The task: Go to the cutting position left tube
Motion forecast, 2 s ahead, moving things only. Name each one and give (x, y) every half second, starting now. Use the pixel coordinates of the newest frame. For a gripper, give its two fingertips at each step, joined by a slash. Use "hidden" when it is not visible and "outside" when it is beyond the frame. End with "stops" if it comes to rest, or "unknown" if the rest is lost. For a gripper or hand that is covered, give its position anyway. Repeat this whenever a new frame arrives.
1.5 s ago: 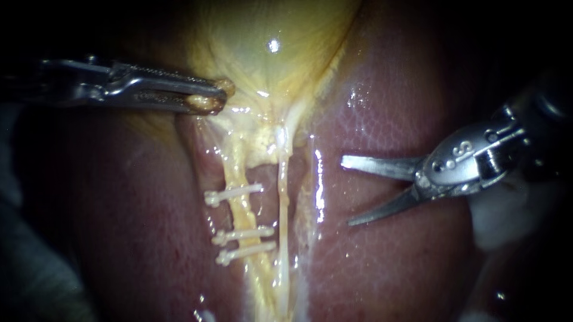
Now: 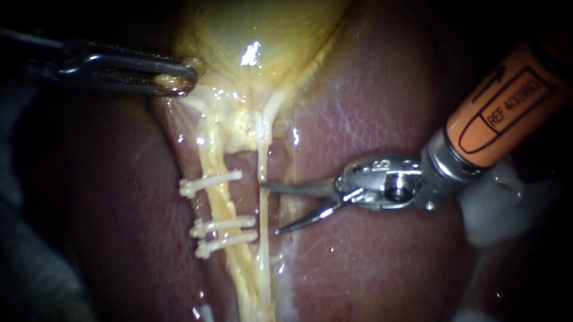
right gripper: (262, 185)/(276, 233) (251, 184)/(262, 227) (242, 182)/(251, 223) (220, 192)/(225, 230) (173, 200)/(186, 239)

